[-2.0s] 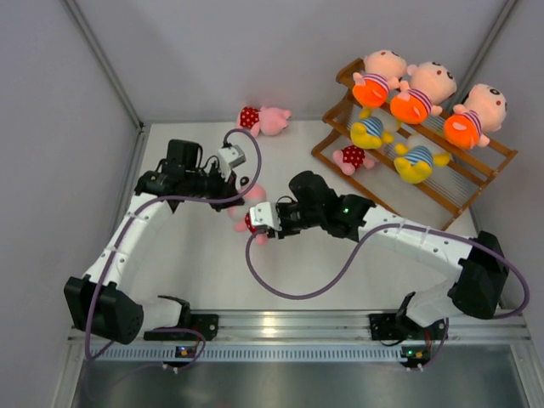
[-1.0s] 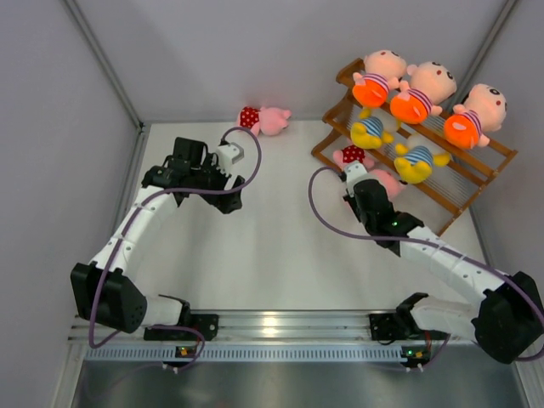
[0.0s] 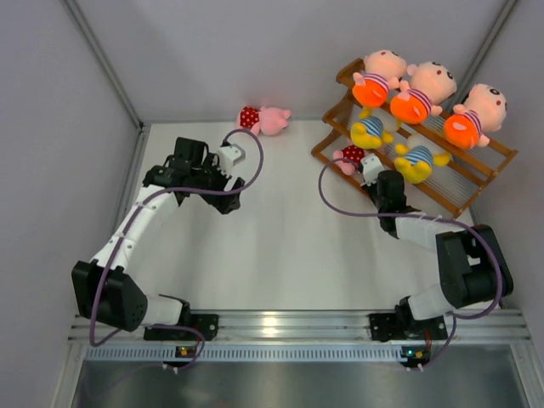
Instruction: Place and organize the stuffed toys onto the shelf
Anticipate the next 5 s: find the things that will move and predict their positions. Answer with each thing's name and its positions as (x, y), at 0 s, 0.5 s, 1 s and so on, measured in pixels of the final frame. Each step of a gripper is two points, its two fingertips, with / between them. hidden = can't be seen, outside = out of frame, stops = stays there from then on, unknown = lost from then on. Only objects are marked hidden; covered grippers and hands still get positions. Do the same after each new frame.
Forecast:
pink frog plush in red dotted dress: (264, 121) (264, 121) (264, 121) (264, 123) (264, 130) (273, 150) (284, 171) (284, 170) (286, 168) (304, 200) (354, 225)
robot's left gripper: (221, 189)/(239, 206) (225, 174)/(243, 189) (257, 118)/(276, 135) (274, 118)/(287, 134) (272, 124)/(272, 124) (270, 115)/(270, 115) (277, 148)/(277, 148) (278, 146)/(278, 146) (277, 145)/(277, 145) (254, 150)/(276, 157) (239, 162)/(262, 177)
robot's right gripper: (381, 188)/(384, 186) (371, 188)/(391, 177) (359, 186)/(380, 173) (354, 183)/(376, 170) (354, 186)/(375, 172) (328, 213)/(343, 191) (293, 227)/(309, 202) (273, 206)/(291, 192) (275, 191)/(276, 190) (304, 224)/(305, 223) (363, 256)/(364, 256)

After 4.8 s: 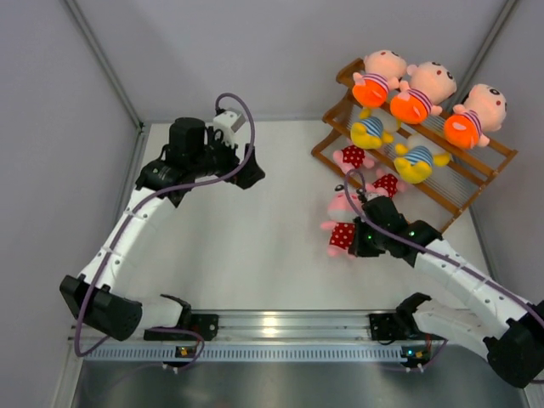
pink frog plush in red dotted dress: (347, 221) (370, 234) (412, 227) (417, 214) (417, 214) (415, 215) (415, 213) (416, 210) (424, 206) (431, 201) (431, 201)
robot's left gripper: (240, 160)/(264, 173) (241, 166)/(262, 185) (245, 173)/(264, 194) (246, 175)/(264, 196) (246, 175)/(264, 197) (247, 176)/(265, 198) (245, 182)/(262, 203) stops
robot's right gripper: (351, 250)/(352, 250) (372, 265)/(373, 266) (407, 252)/(408, 252) (413, 234)/(416, 236) (405, 236)/(418, 245) (406, 228)/(429, 238) (378, 228)/(400, 214) (391, 242)/(403, 221) (403, 224)/(403, 223) (412, 208)/(412, 207) (394, 220)/(411, 200)

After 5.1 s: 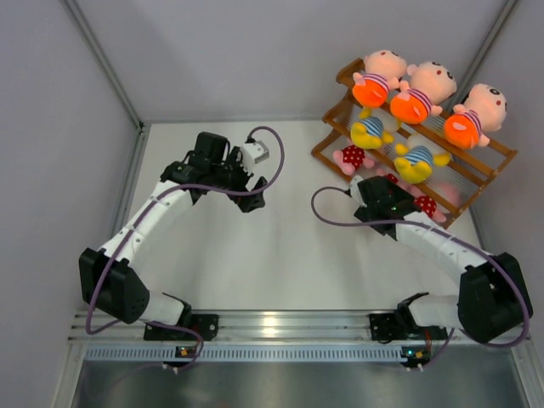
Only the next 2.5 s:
robot's left gripper: (248, 182)/(264, 204) (223, 188)/(243, 210) (213, 191)/(235, 212) (207, 191)/(230, 213) (203, 206)/(227, 225) (188, 211)/(215, 228)
robot's right gripper: (388, 220)/(406, 198) (383, 219)/(414, 201) (390, 167)/(432, 165) (493, 151)/(533, 176) (488, 206)/(522, 235) (471, 212)/(505, 239)

